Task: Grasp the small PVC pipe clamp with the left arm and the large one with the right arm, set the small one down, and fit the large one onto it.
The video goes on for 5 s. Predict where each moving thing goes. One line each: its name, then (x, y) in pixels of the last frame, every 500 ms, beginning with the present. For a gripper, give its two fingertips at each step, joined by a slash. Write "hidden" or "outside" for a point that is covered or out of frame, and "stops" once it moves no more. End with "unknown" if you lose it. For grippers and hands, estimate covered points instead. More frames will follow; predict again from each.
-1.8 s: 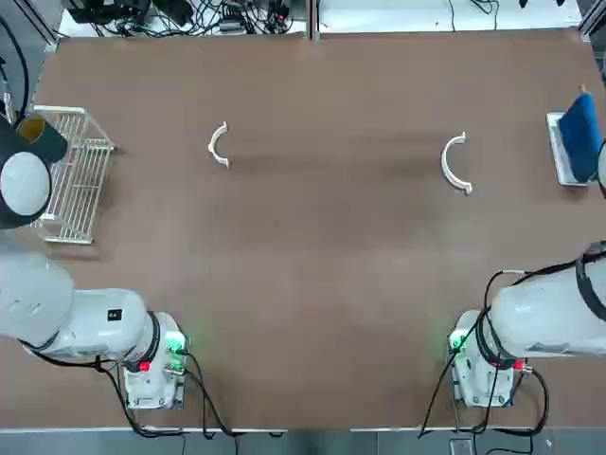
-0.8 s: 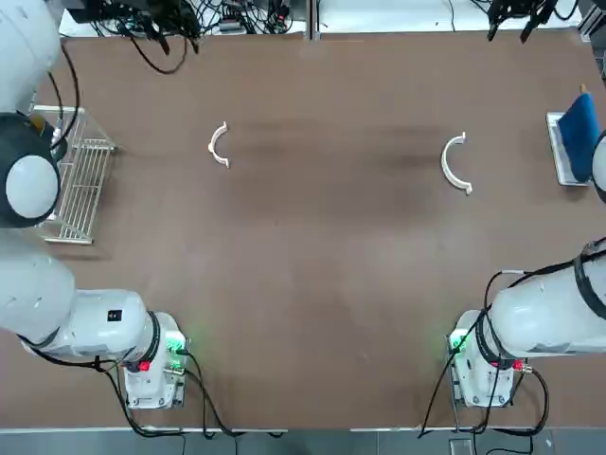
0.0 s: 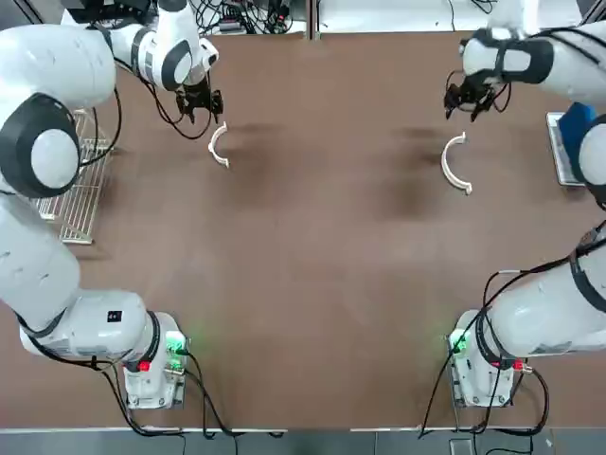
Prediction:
small white pipe clamp: (218, 145) (218, 145) (218, 145) (217, 147) (219, 143) (232, 114) (282, 126) (330, 148) (332, 158) stops
large white pipe clamp: (455, 164) (455, 164) (455, 164) (455, 164) (456, 164) (457, 165) (467, 136) (475, 98) (450, 83) (423, 75) (397, 78)
left gripper: (192, 123)/(217, 122) (201, 136)/(223, 135) (199, 144)/(219, 142) (203, 147)/(216, 145) (208, 144)/(215, 143) (221, 116)/(228, 114) (271, 128)/(278, 127) (318, 150)/(326, 149) (321, 160)/(330, 158) (315, 152)/(335, 150) (289, 106)/(316, 103)
right gripper: (447, 118)/(472, 121) (437, 147)/(456, 150) (437, 158)/(453, 161) (439, 161)/(451, 163) (441, 163)/(450, 165) (442, 163)/(451, 165) (451, 134)/(459, 134) (457, 97)/(466, 95) (432, 80)/(440, 79) (406, 70)/(414, 69) (380, 71)/(389, 71)

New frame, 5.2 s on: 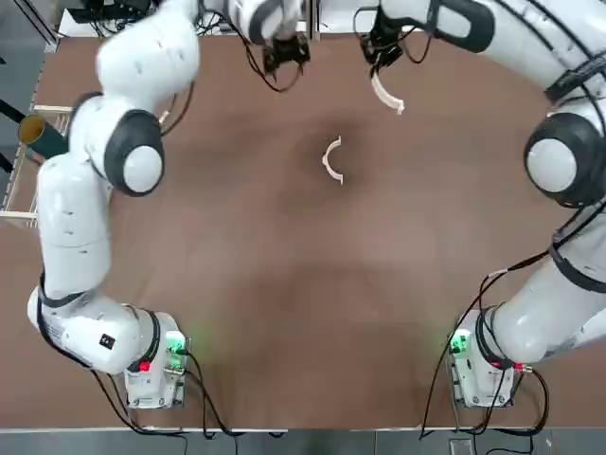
large white pipe clamp: (386, 82) (338, 124) (329, 153) (328, 155) (327, 158) stops
right gripper: (370, 75)/(379, 75) (323, 118)/(330, 118) (312, 148)/(320, 148) (312, 150)/(320, 150) (311, 155)/(318, 155) (311, 157)/(319, 157) (312, 159)/(320, 159) (310, 157)/(323, 159) (320, 137)/(338, 139) (340, 104)/(359, 106) (369, 71)/(391, 74)

